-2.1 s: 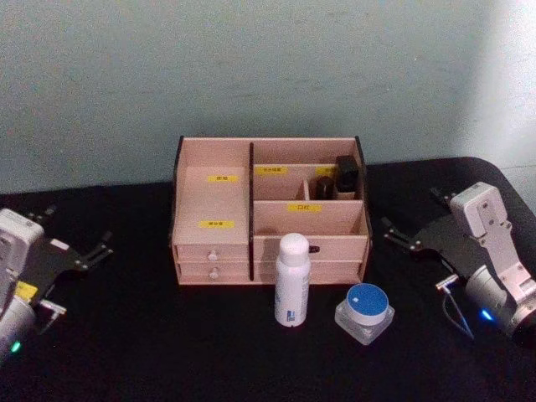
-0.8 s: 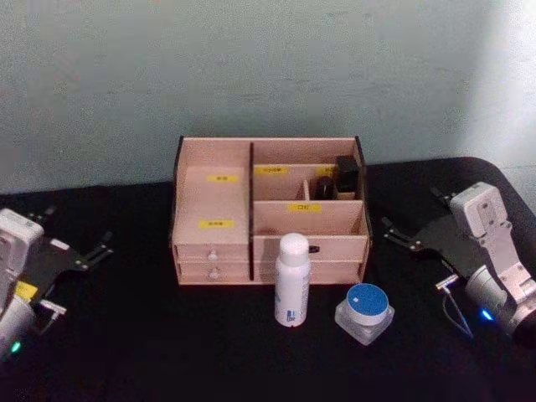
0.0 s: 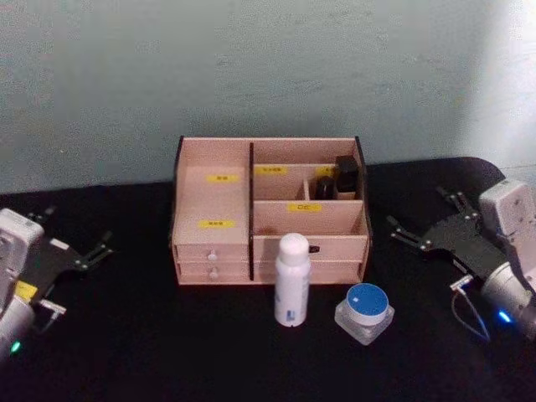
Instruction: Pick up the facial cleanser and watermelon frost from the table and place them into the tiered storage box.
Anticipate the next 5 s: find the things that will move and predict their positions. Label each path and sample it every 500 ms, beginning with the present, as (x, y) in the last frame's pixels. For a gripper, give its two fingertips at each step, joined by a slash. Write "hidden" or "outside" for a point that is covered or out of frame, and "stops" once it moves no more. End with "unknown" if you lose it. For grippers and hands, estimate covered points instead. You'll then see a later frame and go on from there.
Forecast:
white cleanser bottle: (292, 281) (292, 281) (292, 281) (292, 281) (292, 281) (292, 281) (292, 281) (292, 281) (294, 248) (295, 207) (297, 166)
robot's right gripper: (392, 220)/(437, 192) (376, 243)/(415, 204) (330, 295)/(360, 247) (299, 296)/(327, 250) (275, 286)/(303, 243) (271, 285)/(299, 244) (270, 286)/(298, 245) (272, 282)/(295, 248) (275, 277)/(292, 252) (275, 256)/(292, 231) (277, 168)/(300, 145)

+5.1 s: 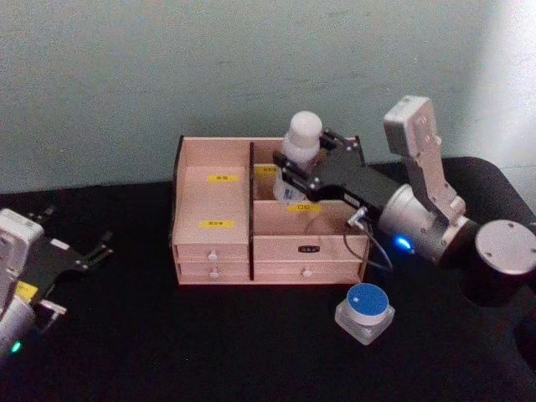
white cleanser bottle: (297, 158) (296, 144) (291, 160) (286, 172) (284, 173) stops
robot's right gripper: (279, 154)/(303, 133) (278, 138)/(301, 119) (273, 153)/(296, 134) (269, 168)/(290, 149) (268, 169)/(290, 150) (264, 172)/(295, 146) (262, 174)/(299, 143) (286, 165)/(325, 130) (346, 222)/(381, 180) (358, 281)/(389, 241) (354, 301)/(384, 263)

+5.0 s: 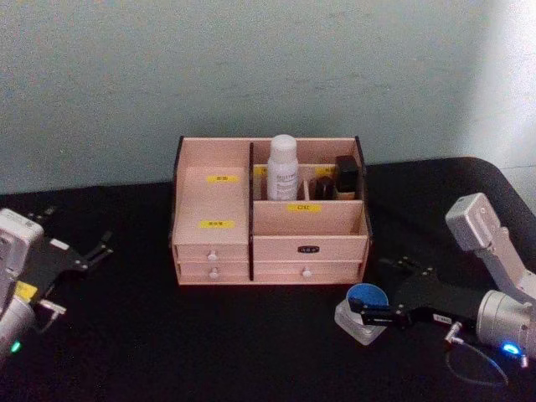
clear cream jar with blue lid: (365, 313) (365, 313) (365, 313) (365, 313) (365, 313) (365, 313) (364, 313) (349, 299) (311, 261) (268, 219) (236, 197)
robot's right gripper: (354, 301)/(384, 263) (351, 312)/(380, 275) (351, 316)/(380, 280) (349, 318)/(378, 282) (349, 318)/(378, 282) (352, 312)/(373, 287) (352, 312)/(372, 286) (340, 301)/(359, 273) (301, 268)/(320, 237) (254, 219)/(274, 188) (223, 196)/(244, 168)

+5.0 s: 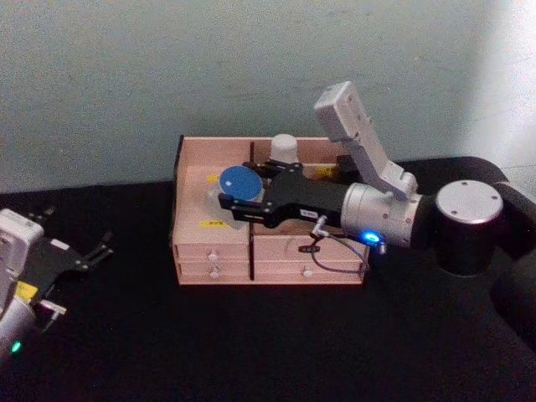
clear cream jar with blue lid: (236, 197) (224, 198) (220, 203) stops
robot's right gripper: (223, 196)/(244, 168) (210, 197)/(231, 171) (207, 203)/(229, 179) (206, 203)/(228, 179) (206, 205)/(230, 179) (204, 204)/(235, 171) (227, 210)/(256, 170) (306, 259)/(331, 215) (407, 198)/(455, 170) (411, 227)/(459, 202) (411, 227)/(459, 203)

